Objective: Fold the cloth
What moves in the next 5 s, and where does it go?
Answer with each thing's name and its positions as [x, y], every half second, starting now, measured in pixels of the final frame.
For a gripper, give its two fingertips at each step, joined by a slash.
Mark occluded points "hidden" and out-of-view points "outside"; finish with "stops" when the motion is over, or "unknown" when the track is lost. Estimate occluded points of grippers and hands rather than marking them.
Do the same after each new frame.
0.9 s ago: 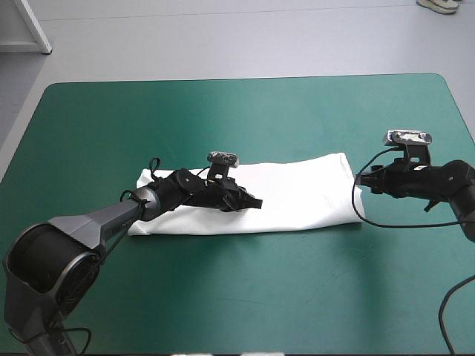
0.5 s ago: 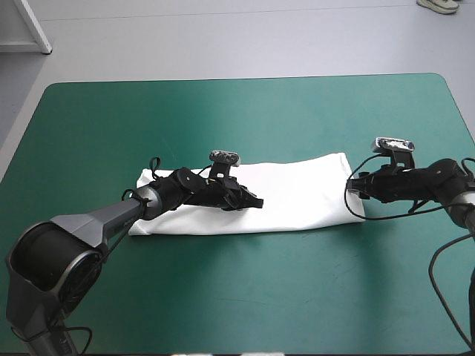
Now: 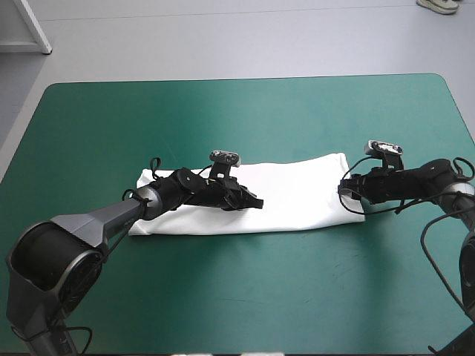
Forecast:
white cloth: [251, 198] [251, 198] [247, 198] [237, 196] [217, 194] [201, 196] [193, 198] [188, 200] [188, 200] [188, 200] [195, 198]
left gripper: [263, 205]/[263, 202] [263, 205]/[263, 202] [263, 204]/[263, 201] [251, 193]/[249, 185] [187, 175]/[176, 157] [122, 175]/[102, 152] [123, 175]/[103, 153] [124, 174]/[103, 154] [123, 174]/[104, 155] stops
right gripper: [338, 189]/[350, 179] [337, 187]/[339, 190] [331, 184]/[333, 186] [312, 175]/[314, 174] [257, 169]/[258, 163] [198, 182]/[198, 175] [162, 194]/[164, 192] [128, 210]/[134, 214] [205, 171]/[210, 172] [243, 179]/[248, 180] [246, 181]/[250, 182]

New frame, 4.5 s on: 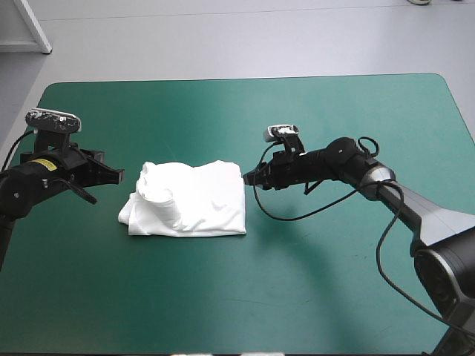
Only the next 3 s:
white cloth: [188, 200] [195, 198] [202, 196] [222, 193] [285, 189] [348, 184] [383, 182]
right gripper: [243, 179]/[248, 180] [246, 181]/[250, 182] [249, 182]/[252, 183] [264, 183]/[266, 183] [319, 178]/[322, 178] [375, 173]/[377, 173] [406, 171]/[408, 171]

